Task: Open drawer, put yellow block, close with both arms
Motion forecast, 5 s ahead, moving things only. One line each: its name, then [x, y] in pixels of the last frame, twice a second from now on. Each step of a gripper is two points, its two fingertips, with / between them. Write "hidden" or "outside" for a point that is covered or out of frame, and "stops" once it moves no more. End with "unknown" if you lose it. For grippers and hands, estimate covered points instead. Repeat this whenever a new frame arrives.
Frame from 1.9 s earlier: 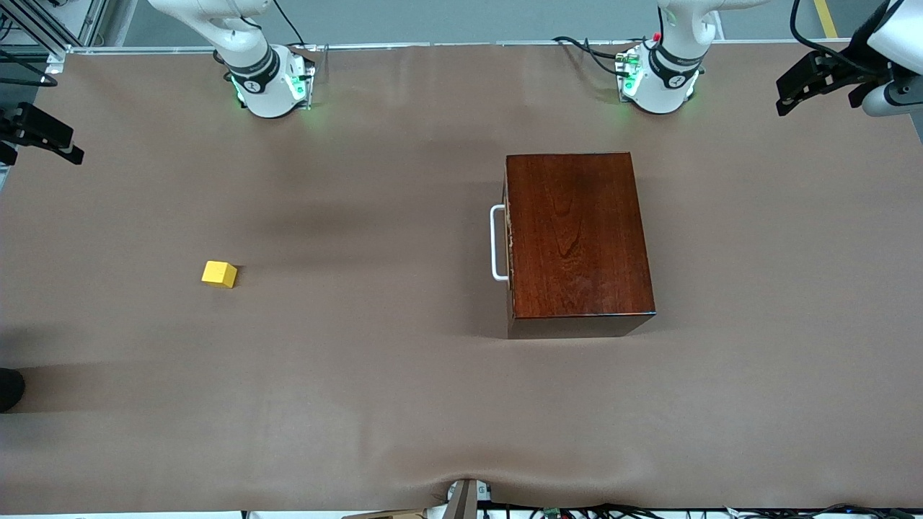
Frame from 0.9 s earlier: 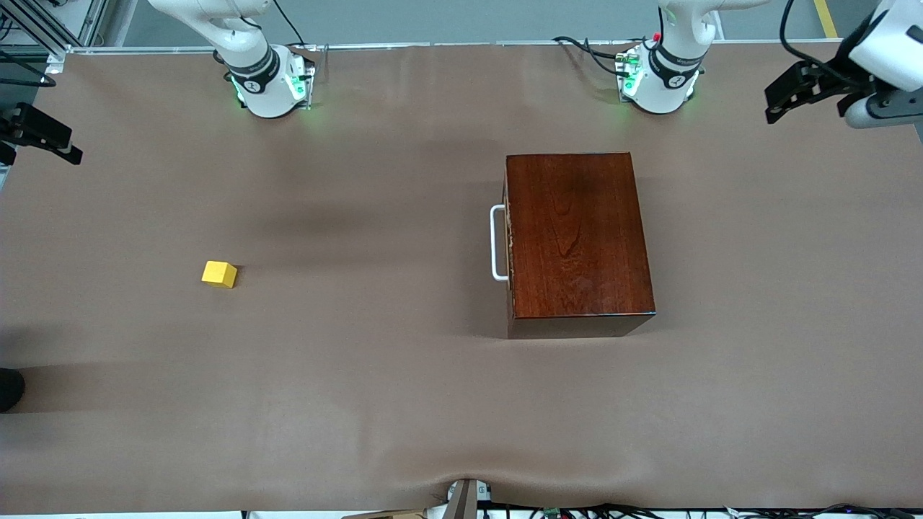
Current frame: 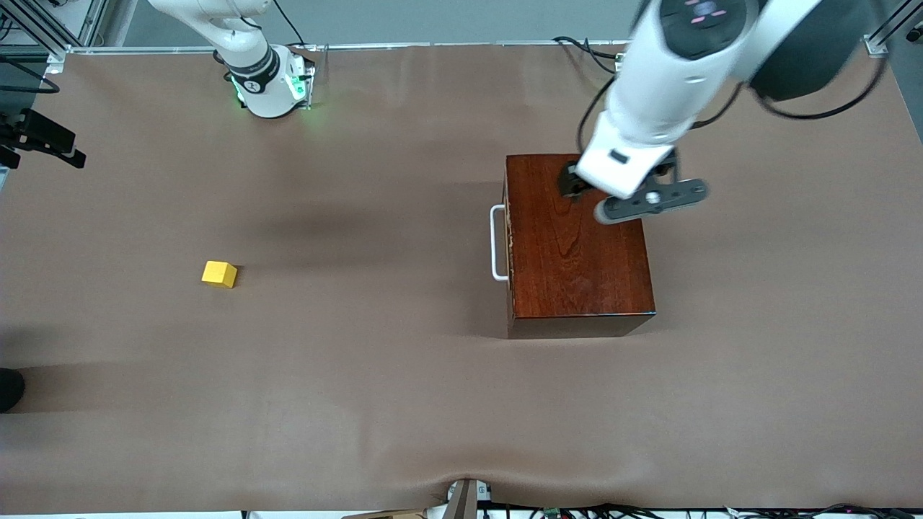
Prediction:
wooden drawer with white handle: [564, 245] [564, 245] [564, 245] [564, 245] [564, 245] [564, 245] [564, 245] [564, 245] [553, 245] [542, 245] [531, 245]
robot's left gripper: [573, 198]/[629, 185] [491, 219]/[540, 203] [459, 234]/[502, 218] [442, 247]/[484, 234] [439, 245]/[480, 235] [454, 241]/[493, 235] [459, 242]/[496, 237] [457, 246]/[494, 240] [445, 250]/[483, 241] [435, 251]/[474, 242] [419, 249]/[458, 240]

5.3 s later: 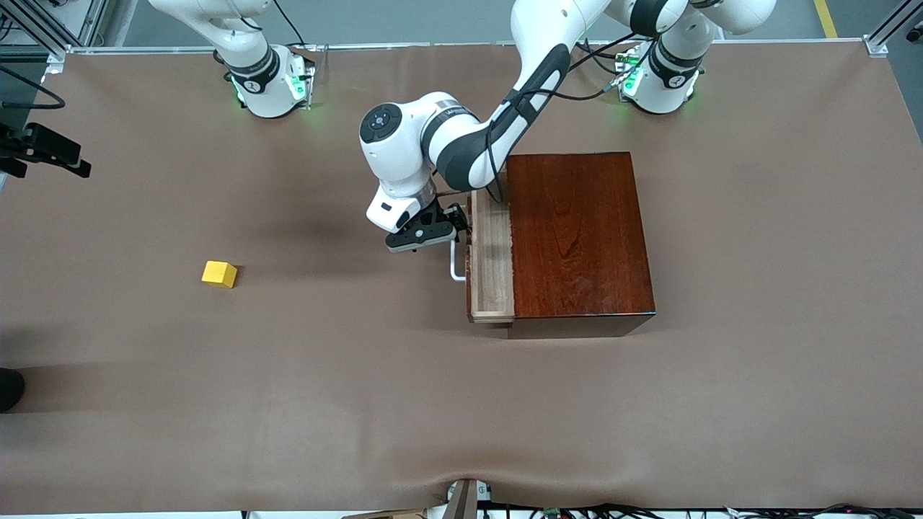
wooden drawer with white handle: [524, 245] [509, 245] stops
robot's left gripper: [414, 248]/[454, 239] [400, 246]/[440, 237] [391, 243]/[431, 235] [377, 236]/[418, 229] [392, 227]/[440, 215] [488, 248]/[537, 224] [582, 256]/[637, 235] [689, 231]/[747, 212] [757, 189]/[819, 177] [764, 179]/[826, 171] [784, 179]/[848, 173]
robot's right gripper: [27, 172]/[87, 172] [27, 172]/[87, 172] [27, 172]/[87, 172] [27, 172]/[86, 172] [42, 185]/[100, 185] [81, 212]/[133, 212] [114, 242]/[161, 241] [149, 259]/[192, 258] [168, 268]/[208, 267] [183, 278]/[221, 278] [191, 276]/[228, 276]

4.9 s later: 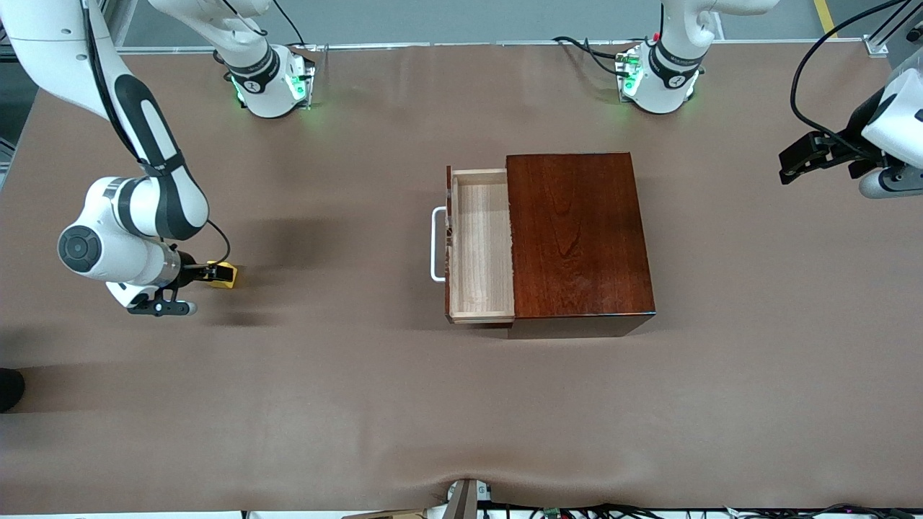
yellow block: [221, 274] [220, 272] [219, 269] [218, 267] [232, 264] [266, 263] [318, 254] [374, 238] [426, 233] [456, 233] [466, 233]
robot's left gripper: [785, 179]/[848, 173] [784, 177]/[848, 172] [767, 177]/[830, 174] [761, 177]/[824, 175] [767, 175]/[831, 172] [764, 176]/[828, 173] stops
robot's right gripper: [190, 276]/[227, 277] [201, 275]/[228, 275] [204, 273]/[225, 274] [200, 269]/[223, 268] [209, 267]/[234, 264] [244, 267]/[271, 264] [302, 252]/[329, 252] [354, 229]/[382, 232] [418, 223]/[444, 228] [443, 219]/[468, 225] [458, 221]/[483, 227]

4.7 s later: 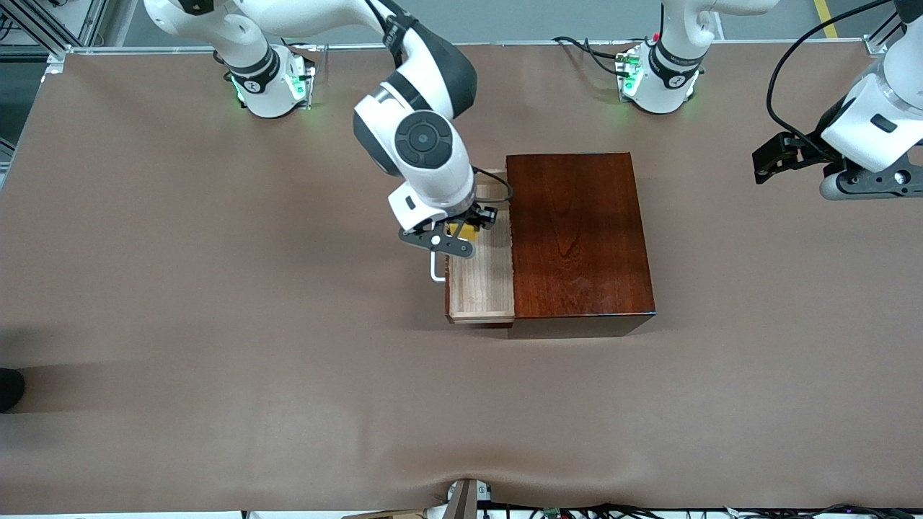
robot's left gripper: [760, 179]/[823, 176] [758, 180]/[821, 177] [757, 181]/[820, 178] [756, 182]/[818, 179] [756, 182]/[819, 179] [753, 182]/[815, 180] [726, 183]/[787, 180] [659, 207]/[719, 202] [516, 225]/[568, 211] [431, 246]/[473, 225] [400, 247]/[437, 224]
robot's right gripper: [452, 220]/[477, 226] [458, 224]/[482, 230] [461, 228]/[485, 234] [456, 223]/[497, 233] [437, 224]/[481, 237] [391, 227]/[436, 245] [310, 229]/[355, 253] [244, 223]/[294, 244] [165, 207]/[219, 224] [89, 197]/[145, 208] [46, 180]/[105, 187]

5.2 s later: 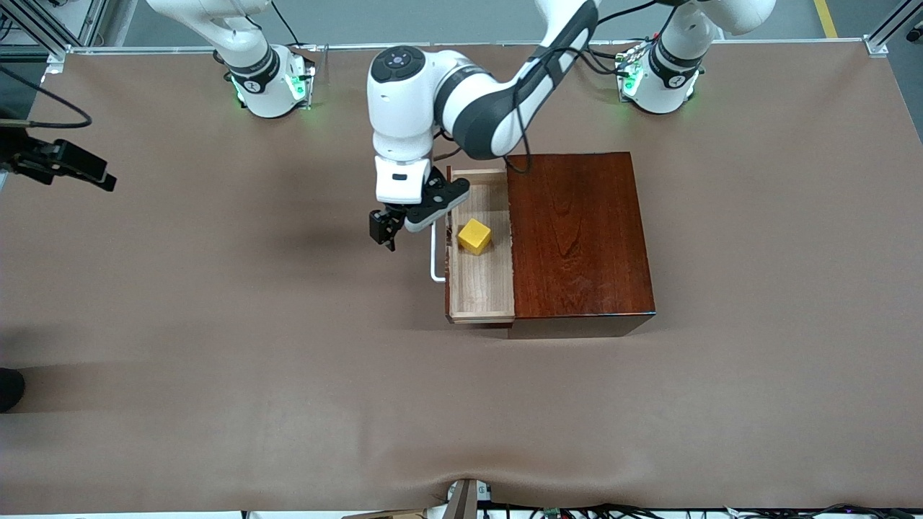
yellow block: [475, 236] [475, 236] [475, 236] [475, 236] [488, 236] [500, 236] [511, 236] hidden hidden hidden hidden
wooden drawer with white handle: [503, 245] [503, 245] [503, 245] [503, 245] [517, 245] [530, 245] [542, 245] [557, 245] stops
robot's left gripper: [391, 248]/[426, 224] [384, 253]/[414, 228] [391, 256]/[416, 229] [403, 258]/[427, 231] [412, 261]/[435, 232] [435, 273]/[455, 240] [446, 269]/[465, 236] [465, 270]/[482, 234] [469, 271]/[485, 235] [450, 272]/[471, 237] [478, 282]/[506, 244]

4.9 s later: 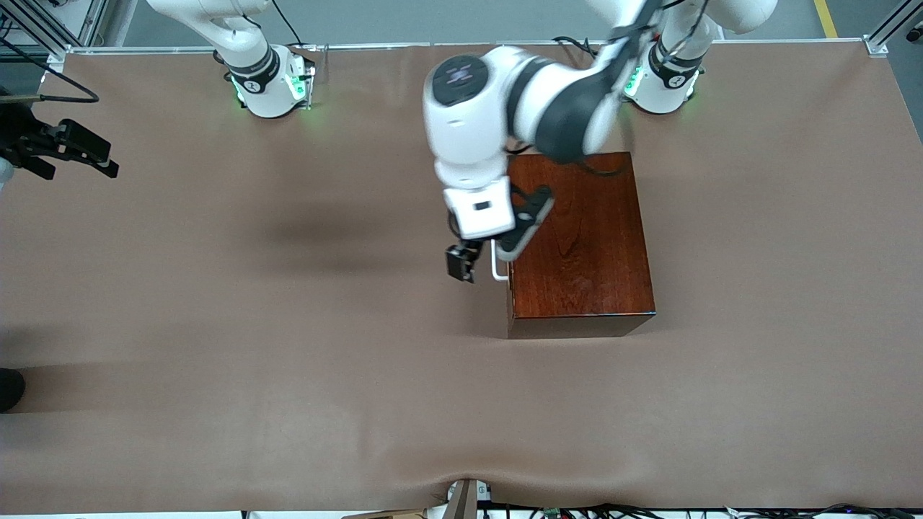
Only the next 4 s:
robot's left gripper: [469, 280]/[496, 242] [579, 275]/[615, 236] [701, 257]/[748, 225] [766, 234]/[819, 211] [790, 196]/[842, 178] [774, 174]/[830, 159] [782, 151]/[844, 141] [787, 135]/[851, 127] [792, 144]/[856, 137]

